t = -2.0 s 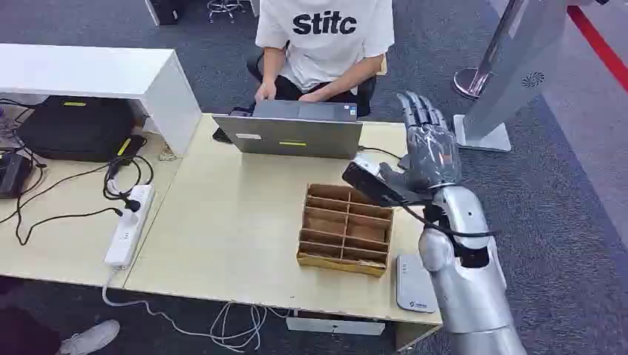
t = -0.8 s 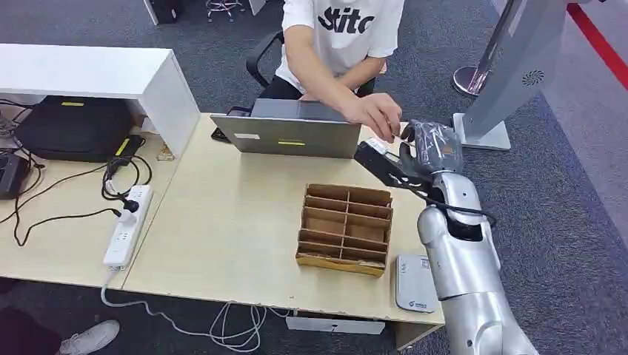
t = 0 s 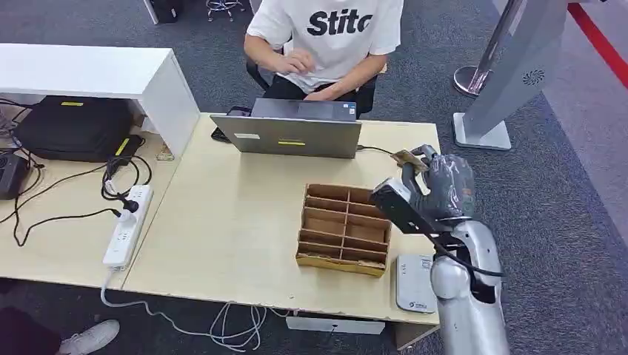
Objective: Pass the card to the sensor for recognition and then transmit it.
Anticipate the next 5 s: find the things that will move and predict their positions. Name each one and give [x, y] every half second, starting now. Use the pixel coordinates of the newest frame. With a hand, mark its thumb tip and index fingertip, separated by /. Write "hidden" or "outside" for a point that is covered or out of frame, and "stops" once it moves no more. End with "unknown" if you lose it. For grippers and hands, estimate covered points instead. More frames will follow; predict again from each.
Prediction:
gold card: [410, 161] [410, 233] [410, 260] [430, 266] [421, 274] [398, 232] [375, 190] [354, 151] [341, 123] [306, 100] hidden
robot hand: [407, 166]/[414, 151] [407, 236]/[411, 225] [408, 265]/[413, 253] [428, 272]/[433, 259] [420, 280]/[425, 268] [398, 238]/[402, 224] [375, 196]/[379, 181] [354, 158]/[358, 140] [341, 131]/[346, 112] [325, 173]/[348, 105] [326, 213]/[348, 134]
human hand on the left: [298, 71]/[311, 68] [260, 88]/[255, 92] [269, 95]/[262, 99] [271, 95]/[264, 99] [271, 95]/[264, 99] [292, 99]/[283, 106] [314, 102]/[302, 112] [332, 106]/[322, 120] [339, 114]/[342, 132] [305, 95]/[303, 104] [285, 88]/[281, 94]
human hand on the right: [309, 95]/[303, 100] [299, 94]/[292, 99] [300, 94]/[293, 100] [299, 94]/[292, 100] [298, 94]/[291, 100] [298, 94]/[290, 99] [297, 93]/[289, 99] [297, 93]/[288, 98] [297, 94]/[290, 98] [297, 90]/[291, 97] [290, 87]/[285, 96]

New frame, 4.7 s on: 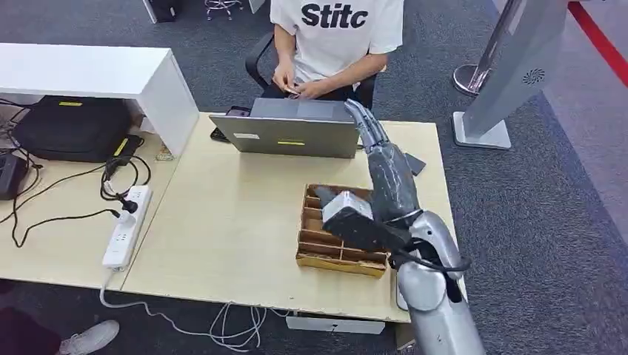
cardboard box with dividers: [345, 229] [345, 229] [345, 229] [345, 229] [345, 229] [345, 229] [345, 229] [345, 229] [345, 229] [354, 227] [367, 224]
robot hand: [319, 189]/[348, 102] [331, 229]/[347, 155] [343, 270]/[347, 207] [349, 282]/[349, 224] [353, 289]/[352, 232] [358, 291]/[357, 237] [364, 290]/[366, 235] [369, 288]/[371, 231] [369, 284]/[370, 237] [372, 275]/[372, 246] [378, 264]/[378, 250]
human hand on the left: [291, 87]/[287, 92] [281, 89]/[277, 94] [271, 91]/[266, 97] [257, 95]/[246, 99] [242, 101]/[223, 102] [231, 105]/[209, 107] [223, 109]/[207, 114] [223, 110]/[208, 116] [225, 110]/[213, 115] [219, 106]/[210, 111] [211, 101]/[203, 107]
human hand on the right: [297, 88]/[291, 96] [286, 87]/[281, 96] [274, 86]/[271, 95] [279, 89]/[275, 97] [288, 94]/[284, 100] [292, 97]/[288, 101] [287, 97]/[285, 101] [280, 96]/[274, 100] stops

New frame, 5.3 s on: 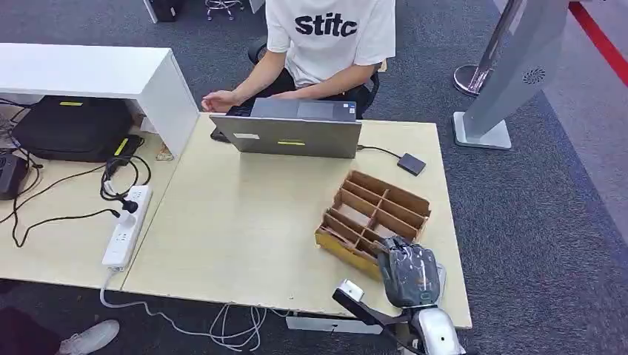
gold card: [386, 248] [381, 238] [380, 239] [382, 244] [381, 245] [380, 220] [376, 159] [358, 101] [294, 66] [270, 86] [258, 86]
cardboard box with dividers: [373, 226] [378, 227] [378, 228] [378, 229] [372, 227] [366, 223] [364, 217] stops
robot hand: [382, 255]/[384, 242] [379, 245]/[381, 233] [378, 246]/[383, 234] [379, 251]/[385, 239] [380, 252]/[386, 240] [380, 228]/[385, 215] [374, 167]/[380, 152] [367, 118]/[377, 96] [382, 143]/[407, 101] [492, 253]/[532, 228] outside
human hand on the left: [211, 100]/[204, 108] [211, 101]/[205, 108] [247, 46]/[244, 38] [397, 191]/[421, 201] [392, 189]/[414, 200] [382, 172]/[399, 183] [371, 133]/[376, 143] [349, 92]/[346, 102] [291, 58]/[293, 71] [272, 79]/[267, 85] [260, 80]/[254, 84]
human hand on the right: [279, 94]/[272, 98] [279, 94]/[271, 98] [276, 94]/[267, 98] [281, 95]/[274, 99] [281, 94]/[273, 98] [281, 94]/[273, 98] [281, 94]/[273, 97] [280, 93]/[273, 97] [279, 91]/[272, 97] [273, 88]/[269, 95] [263, 83]/[258, 91]

